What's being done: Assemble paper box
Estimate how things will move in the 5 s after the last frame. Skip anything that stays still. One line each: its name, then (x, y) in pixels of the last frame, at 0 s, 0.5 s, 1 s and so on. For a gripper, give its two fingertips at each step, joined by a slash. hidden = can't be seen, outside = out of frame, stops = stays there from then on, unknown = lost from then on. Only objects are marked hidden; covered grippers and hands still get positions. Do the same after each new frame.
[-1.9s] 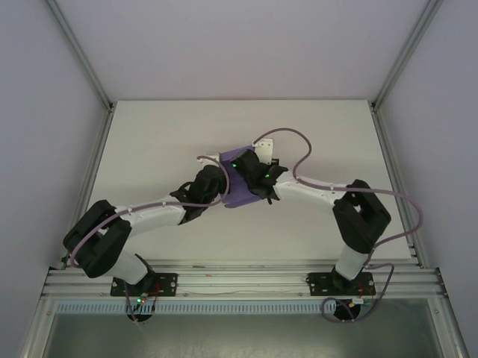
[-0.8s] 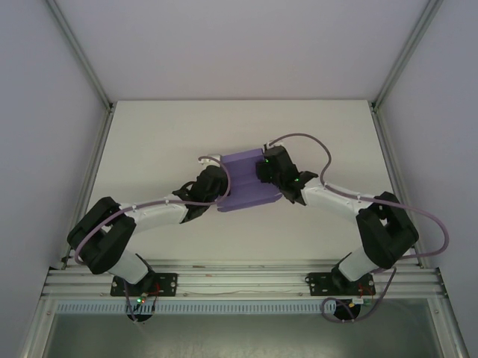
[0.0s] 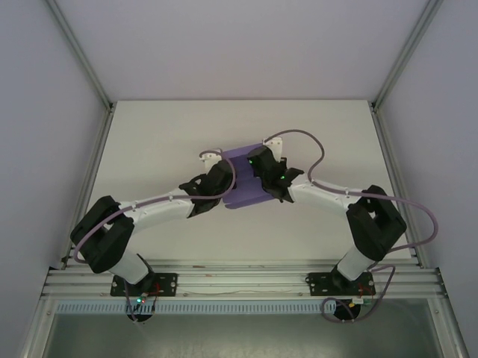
purple paper box: (246, 176) (246, 178) (240, 182) (229, 206) (237, 212) (240, 210) (240, 207) (240, 208) (239, 209) (239, 210) (237, 205)
robot's left gripper: (223, 169)/(224, 168) (222, 169)/(223, 169) (218, 169)/(219, 169) (223, 181)/(223, 182) (236, 191)/(236, 192) (237, 190)/(237, 191) (237, 182)/(238, 192) (244, 167)/(250, 193) (235, 140)/(254, 163) (165, 186)/(193, 182) (159, 194)/(186, 186)
robot's right gripper: (266, 157)/(267, 157) (261, 161)/(265, 160) (253, 168)/(276, 156) (285, 183)/(312, 180) (295, 189)/(324, 186) (302, 192)/(331, 190) (301, 190)/(330, 190) (299, 191)/(328, 189) (288, 191)/(313, 183) (249, 199)/(263, 182) (243, 196)/(246, 191)

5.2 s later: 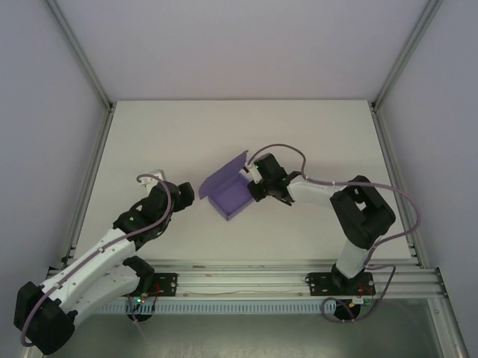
purple paper box: (230, 190) (248, 188) (250, 191) (251, 190) (251, 190) (250, 186) (252, 180) (249, 178) (253, 177) (255, 183) (254, 189)
robot's left gripper: (159, 195)/(186, 186) (161, 197)/(188, 189) (181, 190)/(207, 190) (203, 170)/(226, 184) (218, 164)/(229, 175) (226, 168)/(227, 169) (228, 168)/(229, 168) (232, 160)/(233, 161) (237, 163)/(237, 163) (237, 176)/(238, 176) (225, 178)/(250, 182)
robot's right gripper: (248, 188)/(249, 186) (266, 196)/(267, 195) (262, 195)/(274, 193) (268, 186)/(288, 167) (269, 181)/(275, 160) (270, 174)/(271, 169) (271, 168)/(271, 168) (266, 169)/(267, 169) (269, 167)/(269, 167) (270, 178)/(271, 178) (269, 183)/(269, 183)

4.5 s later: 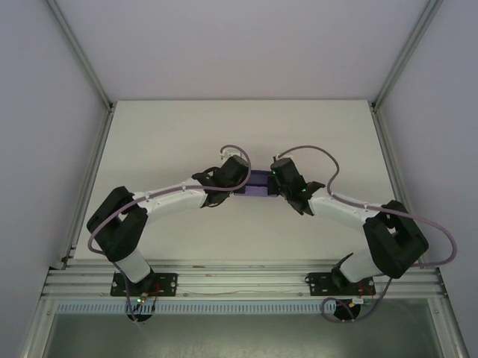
purple paper box: (255, 183) (254, 189) (252, 195) (250, 198) (252, 195) (251, 194) (249, 196) (248, 197) (247, 195) (249, 189) (254, 190)
robot's left gripper: (237, 176)/(238, 176) (225, 178)/(250, 182) (207, 174)/(234, 171) (215, 190)/(237, 187) (222, 196)/(239, 193) (229, 193)/(236, 191) (229, 191)/(231, 190) (228, 191)/(229, 190) (227, 190)/(229, 189) (216, 171)/(236, 171) (237, 181)/(249, 208)
robot's right gripper: (270, 178)/(271, 178) (269, 183)/(269, 183) (268, 192)/(271, 190) (266, 200)/(272, 197) (274, 210)/(290, 204) (269, 202)/(290, 197) (264, 191)/(284, 188) (254, 191)/(269, 192) (253, 188)/(260, 190) (256, 181)/(262, 183) (267, 183)/(273, 191)

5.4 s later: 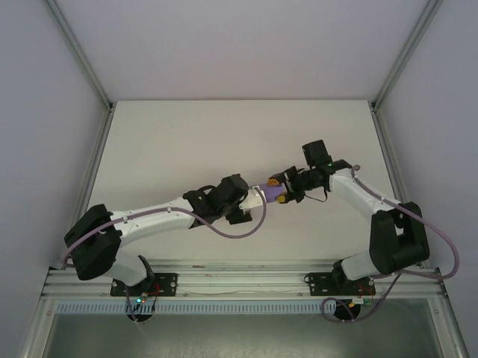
purple paper box: (259, 195) (259, 195) (257, 194) (254, 199) (249, 209) stops
robot's left gripper: (243, 181)/(249, 208) (240, 187)/(244, 203) (241, 190)/(244, 202) (235, 193)/(237, 205) (236, 205)/(238, 216) (238, 205)/(239, 216) (239, 204)/(241, 214) (240, 203)/(242, 213) (241, 201)/(243, 211) (240, 200)/(242, 210) (241, 188)/(248, 211)
robot's right gripper: (266, 186)/(270, 195) (263, 187)/(268, 196) (263, 187)/(268, 197) (277, 166)/(294, 183) (283, 177)/(301, 163) (270, 200)/(276, 183) (268, 196)/(271, 188) (268, 190)/(268, 190) stops

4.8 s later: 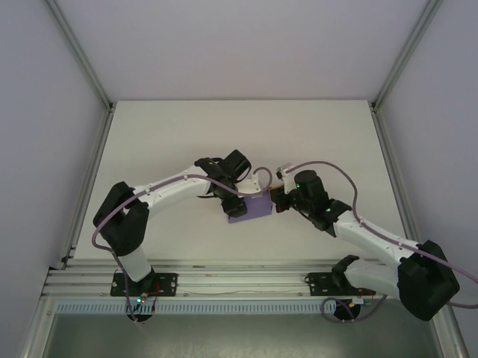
robot's left gripper: (240, 198)/(243, 211) (234, 172)/(248, 196) (204, 187)/(224, 197) (219, 198)/(224, 200) (219, 196)/(223, 197) (220, 197)/(222, 198) stops
robot's right gripper: (267, 191)/(267, 191) (264, 193)/(264, 193) (263, 193)/(264, 193) (264, 193)/(264, 193) (263, 194)/(263, 194) (263, 194)/(263, 194) (262, 196)/(263, 196) (261, 196)/(261, 196) (261, 196)/(261, 196) (261, 196)/(261, 196) (256, 199)/(268, 192)

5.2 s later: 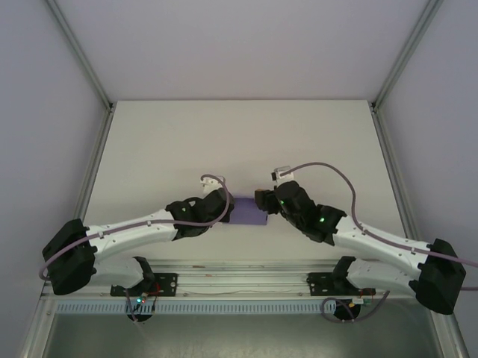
robot's left gripper: (223, 202)/(223, 202) (223, 201)/(224, 201) (209, 205)/(229, 213) (210, 196)/(238, 204) (215, 211)/(227, 212) (224, 212)/(226, 213) (222, 212)/(226, 213) (210, 201)/(236, 203) (183, 179)/(210, 175) (169, 185)/(197, 179) (162, 189)/(190, 182)
robot's right gripper: (255, 194)/(269, 187) (262, 197)/(272, 195) (262, 199)/(270, 197) (262, 202)/(268, 201) (262, 202)/(267, 201) (264, 203)/(265, 203) (265, 205)/(265, 205) (260, 205)/(273, 201) (247, 218)/(257, 190) (245, 227)/(238, 203) (241, 208)/(238, 195)

